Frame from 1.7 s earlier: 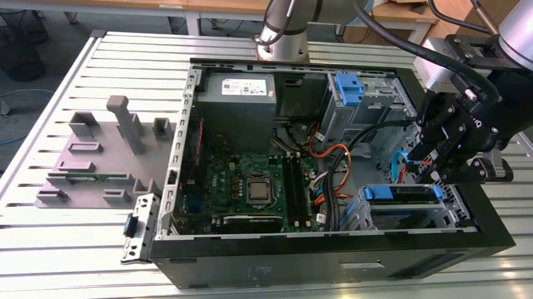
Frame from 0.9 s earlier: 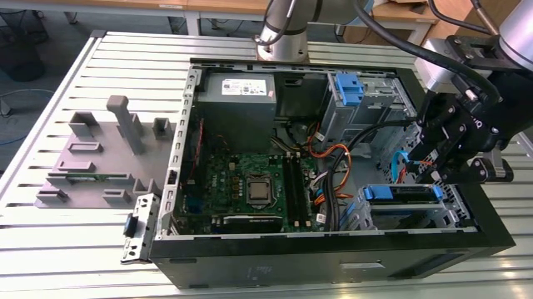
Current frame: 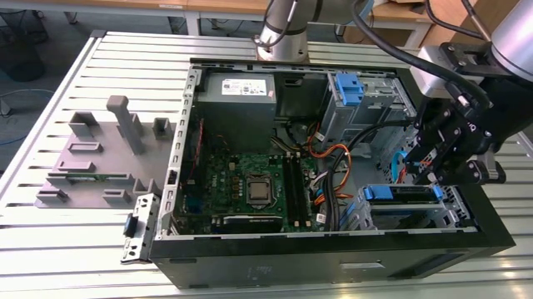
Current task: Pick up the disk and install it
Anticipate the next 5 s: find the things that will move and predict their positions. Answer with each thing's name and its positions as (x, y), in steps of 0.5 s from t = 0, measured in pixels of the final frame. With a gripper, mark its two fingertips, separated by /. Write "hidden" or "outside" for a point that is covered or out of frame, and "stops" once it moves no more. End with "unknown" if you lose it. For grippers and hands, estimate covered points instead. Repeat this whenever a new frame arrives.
gripper: (405, 168)/(412, 188) (404, 169)/(411, 189) (403, 170)/(410, 190) (403, 170)/(409, 190) (403, 171)/(409, 190) (404, 176)/(407, 185) (405, 179)/(406, 182) (405, 179)/(406, 183) (405, 182)/(407, 186) (404, 184)/(405, 188) (403, 186)/(404, 190)

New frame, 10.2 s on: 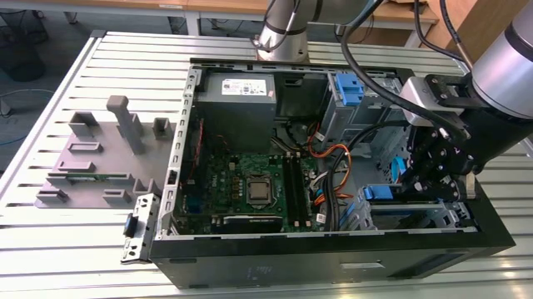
gripper: (399, 187)/(401, 196) (400, 186)/(402, 195) (402, 184)/(404, 192) (404, 181)/(407, 190) (406, 180)/(409, 188) (408, 180)/(411, 188) (409, 180)/(412, 188) (410, 179)/(413, 187) (411, 178)/(414, 187) (411, 177)/(414, 186) (410, 174)/(413, 183)

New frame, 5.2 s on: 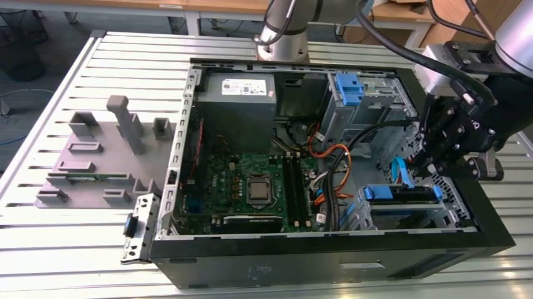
gripper: (409, 172)/(412, 181) (411, 170)/(414, 178) (415, 169)/(418, 177) (418, 169)/(421, 177) (420, 168)/(423, 176) (420, 167)/(423, 175) (420, 166)/(423, 174) (422, 166)/(425, 174) (426, 167)/(429, 175) (425, 168)/(429, 176) (420, 169)/(423, 177)

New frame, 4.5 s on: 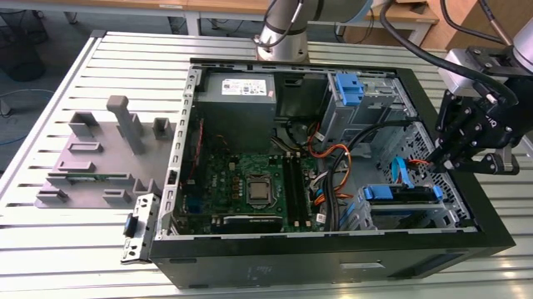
gripper: (425, 168)/(429, 176) (420, 169)/(423, 177) (410, 170)/(413, 178) (409, 171)/(412, 179) (412, 171)/(415, 179) (418, 172)/(421, 180) (421, 172)/(424, 180) (423, 173)/(426, 181) (424, 173)/(427, 181) (424, 173)/(427, 181) (418, 173)/(421, 181)

